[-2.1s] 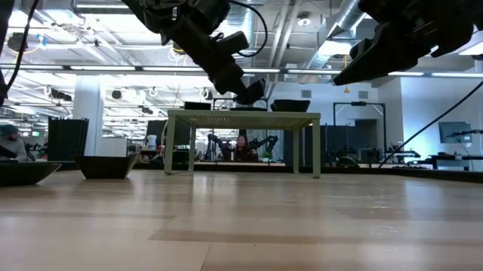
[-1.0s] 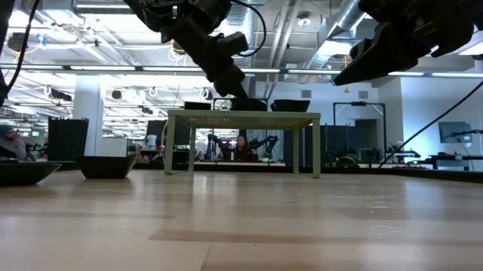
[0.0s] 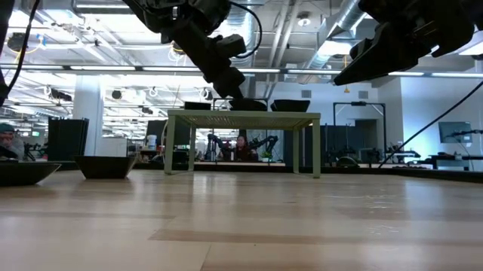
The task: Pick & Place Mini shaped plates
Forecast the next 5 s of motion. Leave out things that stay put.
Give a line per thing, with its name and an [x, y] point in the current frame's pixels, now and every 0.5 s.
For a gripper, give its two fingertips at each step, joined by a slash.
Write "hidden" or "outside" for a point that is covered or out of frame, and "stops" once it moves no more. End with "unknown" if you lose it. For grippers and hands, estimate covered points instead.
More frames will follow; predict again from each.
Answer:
round black mini plate: [248, 105] [248, 105] [248, 105] [247, 107] [246, 110] [247, 111] [247, 111] [247, 111] [249, 111] [248, 111] [239, 111]
robot's left gripper: [238, 92]/[242, 96] [242, 89]/[245, 93] [241, 91]/[245, 95] [240, 99]/[243, 102] [234, 100]/[237, 104] [241, 97]/[245, 100] [242, 92]/[242, 92] [242, 101]/[242, 101] [245, 105]/[245, 105] [246, 107]/[246, 107] [245, 92]/[245, 92]

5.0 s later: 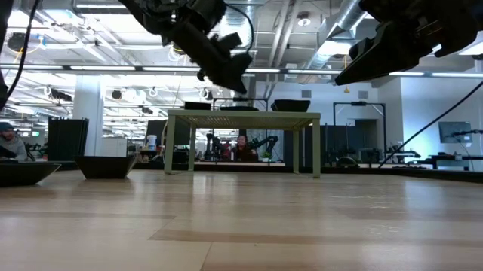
square black mini plate: [106, 166] [106, 166] [106, 166] [106, 166] [124, 161] [142, 157] [183, 107] [179, 114] [192, 110] [208, 105] [221, 112]
robot's left gripper: [245, 92]/[245, 92] [230, 39]/[230, 38] [144, 109]/[138, 111] [92, 147]/[84, 157] [110, 159]/[106, 167] [151, 149]/[151, 149] [159, 91]/[159, 91] [152, 93]/[151, 93] [177, 88]/[177, 88] [187, 87]/[185, 87] [198, 86]/[192, 84]
robot's right gripper: [340, 80]/[336, 81] [340, 80]/[336, 81] [340, 79]/[337, 82] [347, 75]/[343, 78] [326, 64]/[323, 68] [296, 95]/[288, 97] [259, 77]/[244, 82] [213, 84]/[202, 89] [217, 78]/[209, 85] [217, 81]/[216, 81] [222, 90]/[222, 91]

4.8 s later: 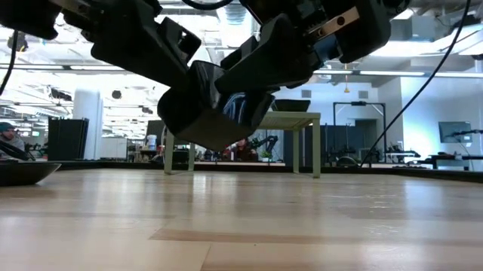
square black mini plate: [214, 105] [230, 123] [279, 61] [297, 49] [295, 71] [293, 93] [292, 95] [291, 105] stops
robot's left gripper: [193, 86]/[191, 86] [211, 74]/[204, 66] [224, 74]/[222, 68] [225, 75]/[223, 68] [226, 76]/[224, 70] [226, 75]/[224, 69] [229, 78]/[228, 72] [233, 81]/[232, 76] [235, 58]/[235, 48] outside [54, 125]/[59, 123]
robot's right gripper: [220, 86]/[220, 86] [227, 98]/[227, 98] [297, 63]/[297, 63] [279, 47]/[279, 47] [275, 86]/[275, 86] [284, 91]/[284, 91] [284, 90]/[284, 90] [283, 89]/[282, 89] [300, 58]/[295, 64] outside [343, 31]/[331, 42]

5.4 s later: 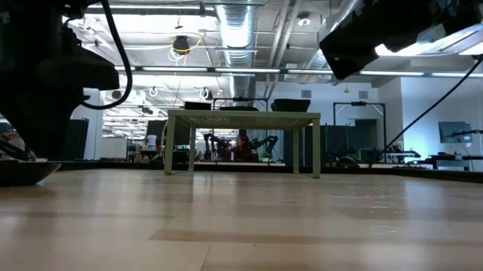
round black mini plate: [20, 173] [20, 173] [20, 173] [16, 166] [111, 112] [226, 59] [235, 79] [241, 89] [235, 101] [233, 105] [232, 109]
robot's left gripper: [42, 158]/[51, 159] [59, 157]/[69, 157] [54, 160]/[64, 160] [34, 175]/[44, 176] [74, 157]/[74, 157] outside [244, 71]/[244, 71] [246, 84]/[246, 84] [242, 93]/[242, 93] [235, 95]/[238, 96] [248, 87]/[252, 87]
robot's right gripper: [335, 40]/[325, 49] [337, 40]/[325, 48] [338, 39]/[326, 48] [337, 36]/[325, 45] [332, 40]/[321, 49] [326, 46]/[317, 54] [341, 74]/[330, 80] stops

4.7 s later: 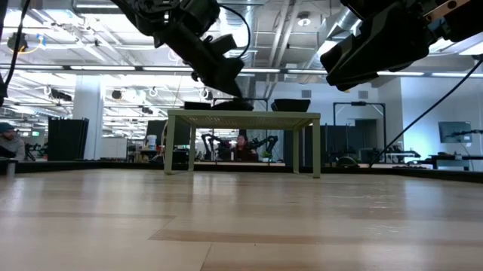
robot's left gripper: [237, 94]/[240, 95] [266, 73]/[270, 69] outside outside outside outside outside outside outside outside outside
robot's right gripper: [339, 74]/[329, 80] [339, 74]/[329, 80] [356, 46]/[338, 59] outside/[393, 31] outside outside outside outside outside outside outside

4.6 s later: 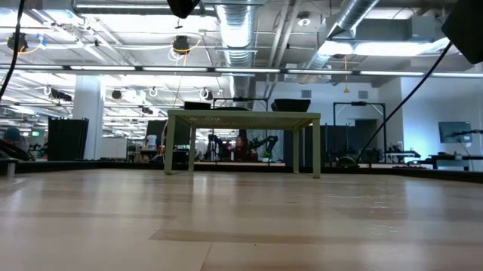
round black mini plate: hidden hidden [428, 105] [279, 59] [236, 73] [239, 76] [236, 84] [234, 87] [236, 93] [237, 103] [234, 106]
robot's right gripper: outside outside outside [307, 54]/[307, 54] [250, 69]/[250, 69] [245, 73]/[245, 73] [246, 81]/[246, 81] [242, 86]/[242, 86] [245, 92]/[245, 92] [246, 94]/[246, 94] [243, 91]/[242, 89]

